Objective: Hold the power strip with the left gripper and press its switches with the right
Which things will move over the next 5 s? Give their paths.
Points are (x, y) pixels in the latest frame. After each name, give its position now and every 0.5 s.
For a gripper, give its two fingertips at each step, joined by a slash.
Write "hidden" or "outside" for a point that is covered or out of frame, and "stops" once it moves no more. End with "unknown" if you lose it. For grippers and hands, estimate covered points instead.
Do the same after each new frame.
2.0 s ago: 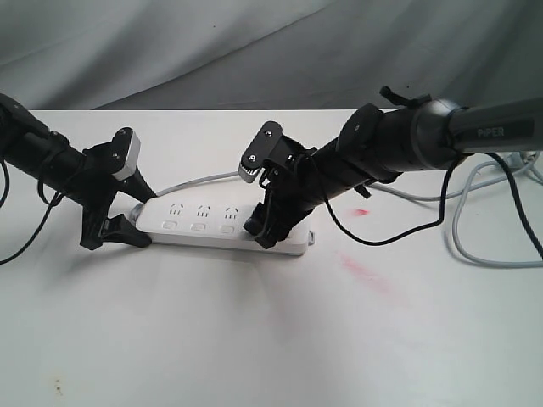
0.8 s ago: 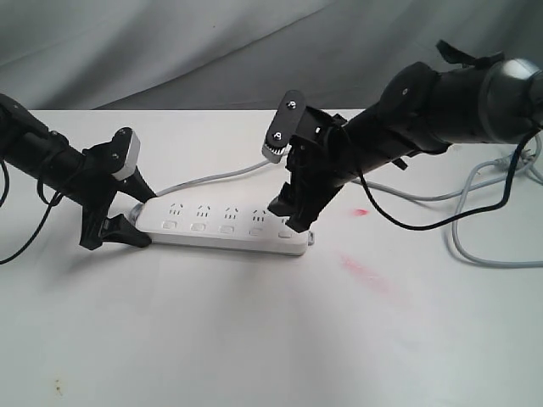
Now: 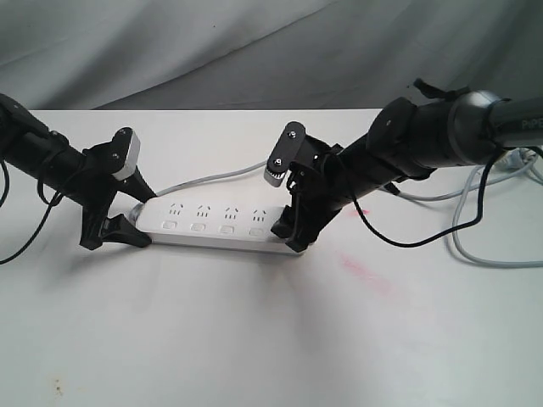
robot's right gripper: (279, 232)/(296, 198) (287, 228)/(305, 194) (281, 218)/(298, 182) (279, 227)/(295, 192) (282, 236)/(299, 201) (280, 236)/(299, 202) (280, 189)/(300, 151) (298, 136)/(328, 92) (436, 194)/(491, 143) (476, 239)/(503, 211) (491, 217)/(491, 217)

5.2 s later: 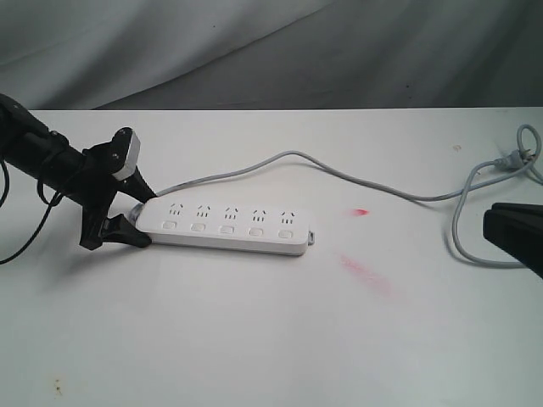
robot's left gripper: (129, 195)/(125, 235) (129, 195)/(125, 235) (129, 195)/(125, 235) (129, 195)/(125, 235) (129, 195)/(125, 235) (129, 195)/(125, 235) (129, 195)/(125, 235) (129, 195)/(125, 235) (122, 186)/(126, 237) (100, 118)/(102, 177) outside
robot's right gripper: (491, 217)/(491, 217) outside outside outside outside stops

